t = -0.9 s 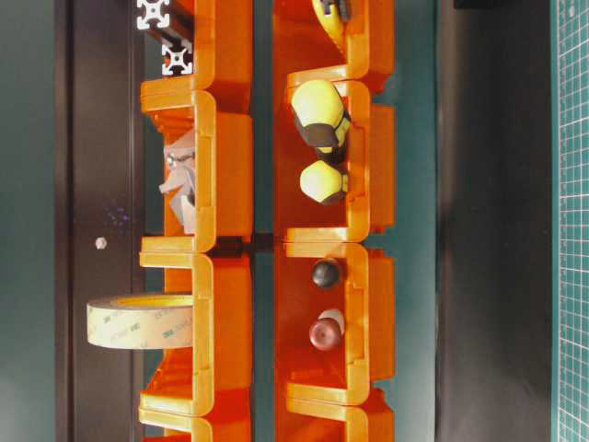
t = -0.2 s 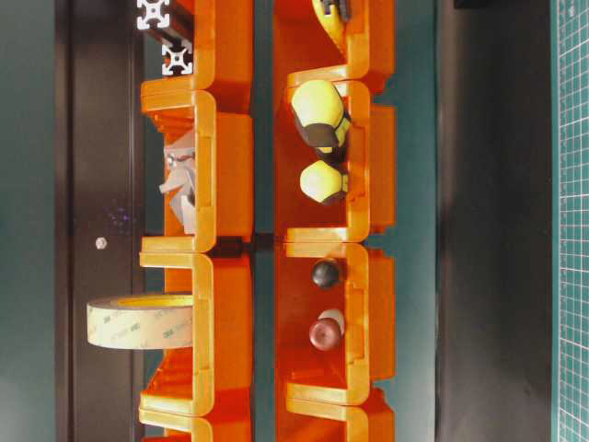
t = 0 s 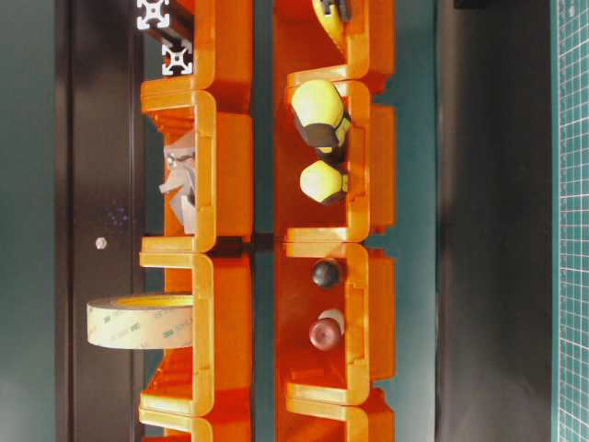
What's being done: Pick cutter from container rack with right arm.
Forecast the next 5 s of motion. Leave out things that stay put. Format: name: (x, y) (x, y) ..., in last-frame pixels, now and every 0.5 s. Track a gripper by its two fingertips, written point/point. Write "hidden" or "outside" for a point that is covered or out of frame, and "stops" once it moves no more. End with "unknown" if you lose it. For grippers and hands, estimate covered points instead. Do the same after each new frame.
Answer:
yellow utility knife: (332, 18) (332, 18) (332, 18) (332, 18) (332, 18) (332, 18) (329, 19) (285, 14) (124, 12) (93, 113) (365, 236)
black robot gripper: outside outside outside outside outside (298, 16)/(358, 10) (310, 13)/(351, 8) outside outside outside (373, 274)/(425, 267)

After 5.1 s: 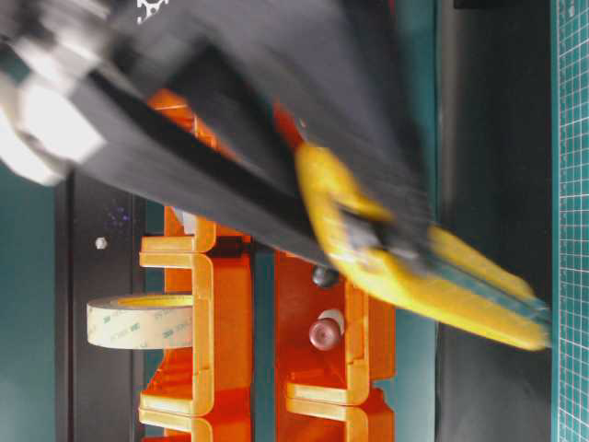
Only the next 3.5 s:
yellow utility knife: (414, 258) (516, 313) (548, 304) hidden hidden hidden hidden hidden
black robot gripper: (373, 274)/(425, 267) (479, 324)/(523, 319) (525, 317)/(563, 311) (561, 285)/(578, 271) (569, 250)/(576, 232) (484, 211)/(522, 194) (374, 162)/(428, 146) (191, 86)/(216, 66)

